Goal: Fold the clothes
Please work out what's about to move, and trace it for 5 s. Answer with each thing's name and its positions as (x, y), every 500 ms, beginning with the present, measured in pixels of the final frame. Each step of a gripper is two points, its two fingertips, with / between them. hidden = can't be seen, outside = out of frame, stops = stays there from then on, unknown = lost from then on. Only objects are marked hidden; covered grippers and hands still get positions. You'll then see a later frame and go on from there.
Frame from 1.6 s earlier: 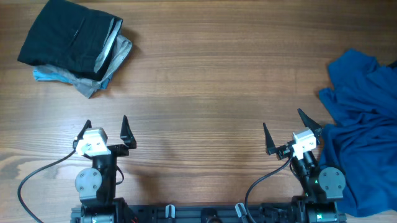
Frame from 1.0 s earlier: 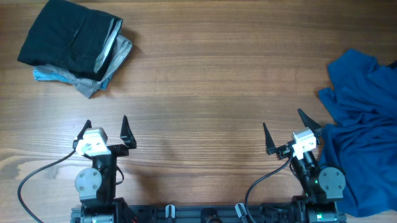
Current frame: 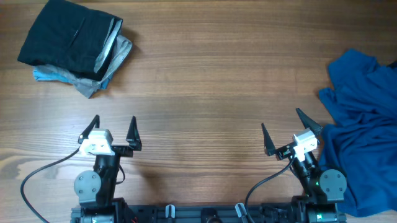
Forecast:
blue t-shirt: (365, 133) (365, 133) (365, 133) (365, 133) (362, 132) (299, 113) (299, 113) (299, 113) (299, 113) (299, 113) (281, 112)
black garment: (394, 64) (394, 64) (394, 64) (394, 64) (394, 64) (385, 84) (385, 84) (385, 84) (385, 84) (385, 84) (347, 77)
robot's left gripper: (98, 116)/(132, 117) (86, 98)/(123, 99) (98, 77)/(128, 67) (97, 77)/(128, 67) (97, 77)/(128, 67) (55, 64)/(90, 51) (140, 58)/(156, 58) (214, 69)/(237, 80) (229, 72)/(243, 78) (232, 82)/(232, 82) (153, 46)/(153, 46)
robot's right gripper: (263, 124)/(296, 109) (266, 113)/(295, 103) (267, 53)/(294, 55) (315, 79)/(333, 96) (309, 81)/(309, 81) (158, 131)/(166, 121) (283, 51)/(296, 56) (331, 67)/(338, 74) (329, 70)/(337, 77) (329, 70)/(337, 76) (333, 75)/(341, 82)

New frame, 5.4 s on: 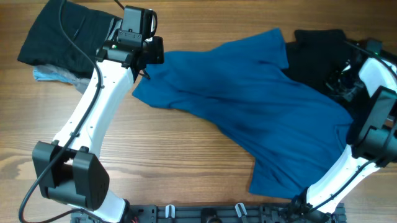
blue t-shirt: (265, 110) (282, 110) (282, 110) (217, 97) (217, 97) (217, 97) (217, 97) (217, 97) (217, 97) (231, 90) (255, 78)
black garment: (340, 76) (367, 102) (367, 102) (350, 121) (360, 125) (360, 125) (361, 125) (363, 126) (363, 129) stops
robot's left gripper: (148, 47)/(150, 47) (149, 48)/(166, 49) (218, 84)/(218, 84) (143, 68)/(143, 68) (164, 67)/(176, 65) (158, 55)/(179, 54) (156, 62)/(179, 62) (154, 62)/(181, 61) (153, 62)/(181, 62) (153, 59)/(182, 59) (153, 53)/(174, 55)
robot's right gripper: (330, 93)/(331, 93) outside (364, 75)/(365, 77) (328, 112)/(330, 115) outside (348, 92)/(352, 96) (371, 135)/(372, 136) (311, 69)/(326, 81) (293, 92)/(303, 96) (343, 38)/(343, 38) (355, 38)/(368, 55)

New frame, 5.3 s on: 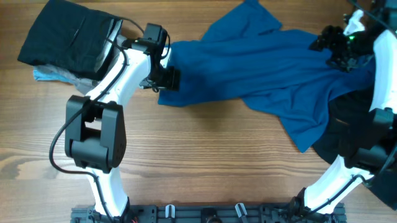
blue t-shirt: (269, 71) (269, 71) (266, 72) (264, 73) (263, 73) (262, 73) (234, 80) (227, 82) (227, 82) (226, 84) (225, 86)
robot's left gripper: (153, 84)/(176, 87) (166, 101)/(166, 101) (151, 38)/(151, 38) (151, 67)/(169, 66) (145, 71)/(162, 72) (156, 70)/(156, 70) (124, 88)/(129, 88) (136, 110)/(148, 109) (154, 113)/(166, 115) (139, 126)/(139, 126) (120, 131)/(131, 130)
robot's right gripper: (309, 48)/(326, 62) (304, 53)/(323, 66) (294, 68)/(313, 79) (281, 84)/(299, 93) (281, 82)/(300, 92) (281, 81)/(300, 91) (280, 91)/(300, 101) (281, 89)/(300, 100) (281, 87)/(300, 98) (282, 85)/(292, 90) (292, 72)/(292, 72)

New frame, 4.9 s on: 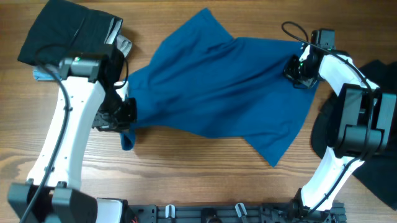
blue t-shirt: (226, 86) (222, 88) (224, 87) (230, 85) (230, 85) (230, 85) (225, 84) (208, 79) (213, 82) (213, 82) (210, 88)
black garment: (363, 130) (363, 130) (363, 129) (363, 128) (367, 128) (370, 127) (372, 129) (371, 136) stops
robot's left gripper: (124, 130)/(127, 130) (127, 103)/(141, 101) (133, 88)/(148, 87) (146, 65)/(162, 66) (153, 75)/(165, 76) (157, 63)/(171, 65) (166, 60)/(166, 60) (136, 41)/(136, 41) (145, 59)/(154, 58) (161, 124)/(171, 122) (146, 152)/(146, 152)
robot's right gripper: (286, 76)/(286, 77) (317, 69)/(328, 77) (304, 104)/(304, 104) (348, 72)/(357, 77) (373, 128)/(373, 128) (373, 87)/(379, 97) (315, 87)/(325, 93) (294, 105)/(307, 110) (322, 111)/(334, 117) (321, 89)/(336, 101) (315, 76)/(330, 85)

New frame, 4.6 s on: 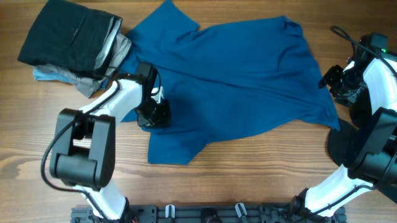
blue t-shirt: (213, 82) (209, 90) (211, 95) (233, 93) (236, 91) (234, 89) (235, 89) (235, 89) (236, 89) (218, 95) (215, 97)
robot's left gripper: (165, 125)/(169, 124) (133, 152)/(133, 152) (114, 152)/(118, 148) (135, 100)/(146, 95) (158, 77)/(158, 77) (154, 42)/(155, 42) (136, 49)/(150, 47) (131, 91)/(145, 88) (138, 120)/(157, 114) (117, 134)/(117, 134) (107, 137)/(112, 132)
robot's right gripper: (320, 87)/(335, 99) (307, 70)/(324, 79) (300, 84)/(300, 84) (346, 92)/(351, 97) (318, 65)/(327, 71) (294, 67)/(304, 73) (295, 73)/(306, 80) (297, 76)/(310, 83) (297, 77)/(311, 84) (299, 78)/(319, 87) (326, 93)/(328, 95)

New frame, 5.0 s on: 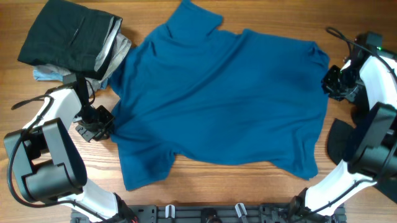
blue t-shirt: (215, 97) (215, 94) (215, 94) (215, 94) (220, 96) (226, 99) (226, 97) (226, 97) (239, 90) (240, 89) (230, 91)
robot's left gripper: (107, 137)/(112, 132) (105, 135)/(113, 129) (106, 130)/(115, 123) (110, 122)/(124, 115) (143, 58)/(143, 58) (169, 65)/(170, 65) (155, 47)/(158, 46) (145, 46)/(164, 43) (118, 71)/(145, 66) (127, 87)/(144, 84) (151, 109)/(151, 109)
robot's right gripper: (326, 93)/(328, 95) (330, 65)/(330, 65) (342, 50)/(350, 57) (280, 87)/(281, 88) (284, 114)/(284, 114) (307, 124)/(309, 125) (298, 81)/(300, 83) (264, 69)/(264, 69) (293, 55)/(293, 56) (300, 44)/(309, 51) (296, 67)/(306, 74)

